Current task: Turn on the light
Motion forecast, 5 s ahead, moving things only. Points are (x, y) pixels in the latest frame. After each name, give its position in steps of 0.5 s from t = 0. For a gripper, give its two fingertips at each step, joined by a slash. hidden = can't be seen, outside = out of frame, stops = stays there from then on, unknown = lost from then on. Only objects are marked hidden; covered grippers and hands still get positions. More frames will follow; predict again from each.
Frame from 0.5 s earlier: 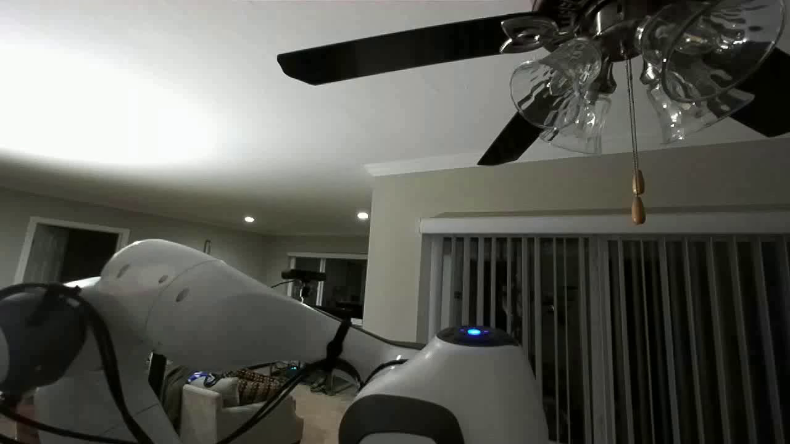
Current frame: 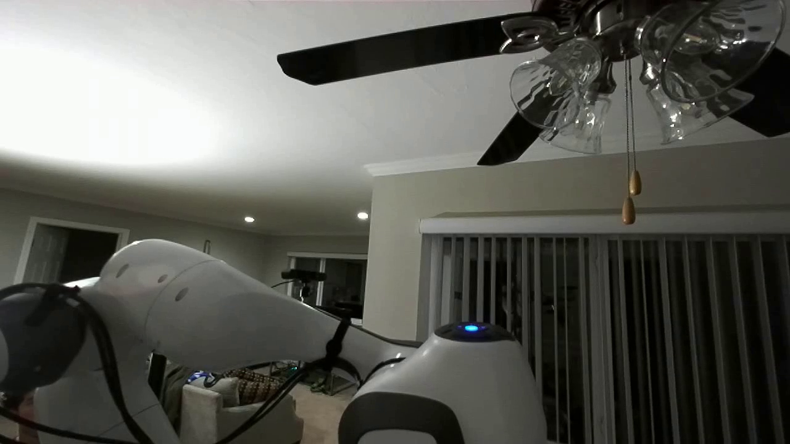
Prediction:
gripper: outside outside (602, 393)/(560, 370) (602, 384)/(561, 363) (579, 289)/(542, 291) (608, 253)/(568, 261) (624, 214)/(583, 228) (657, 204)/(612, 218) (671, 200)/(640, 209) (666, 204)/(659, 206) (676, 205)/(671, 207)

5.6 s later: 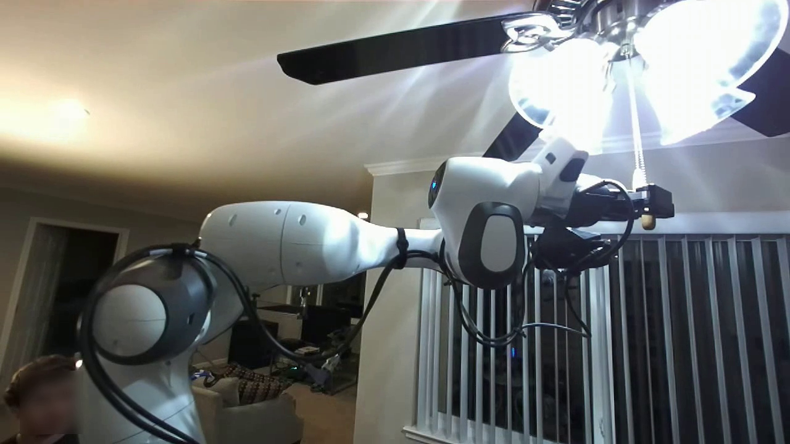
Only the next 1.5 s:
gripper: (673, 211)/(668, 212) (688, 225)/(659, 229) (718, 288)/(659, 284) (729, 323)/(665, 312)

